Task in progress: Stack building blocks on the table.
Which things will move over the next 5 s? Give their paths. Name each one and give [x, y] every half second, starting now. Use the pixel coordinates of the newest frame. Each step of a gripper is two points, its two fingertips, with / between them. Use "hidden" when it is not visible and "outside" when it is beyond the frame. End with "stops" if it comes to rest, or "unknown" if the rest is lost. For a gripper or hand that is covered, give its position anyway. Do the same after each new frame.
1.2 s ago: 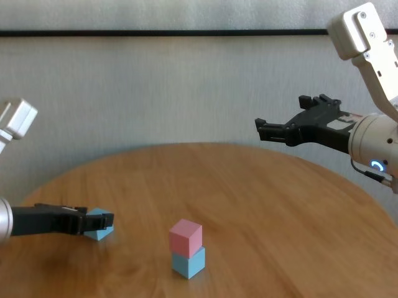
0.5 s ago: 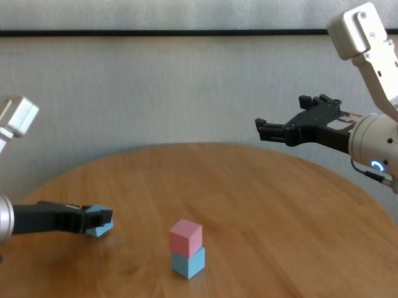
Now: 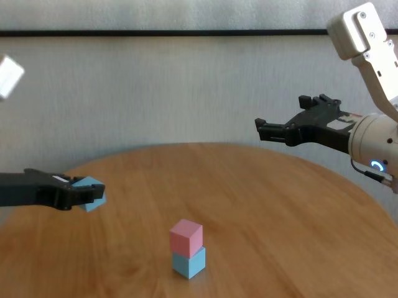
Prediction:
light blue cube: [89, 194] [128, 192] [164, 198] [175, 211] [180, 210] [181, 213] [182, 213] [187, 214] [188, 214] [188, 214] [189, 217]
robot's left gripper: [95, 182]/[109, 188] [130, 172]/[142, 180] [166, 180]/[178, 189] [178, 190]/[189, 201] [185, 190]/[195, 202] [187, 193]/[197, 205] [187, 194]/[197, 206] [191, 195]/[201, 207] [193, 195]/[203, 207] [193, 195]/[203, 207] [191, 192]/[207, 211]

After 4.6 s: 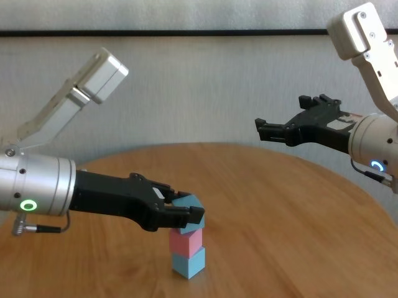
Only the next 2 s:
robot's left gripper: [193, 194]/[204, 208] [191, 191]/[208, 212] [188, 186]/[209, 215] [183, 175]/[205, 202] [155, 118]/[183, 135]

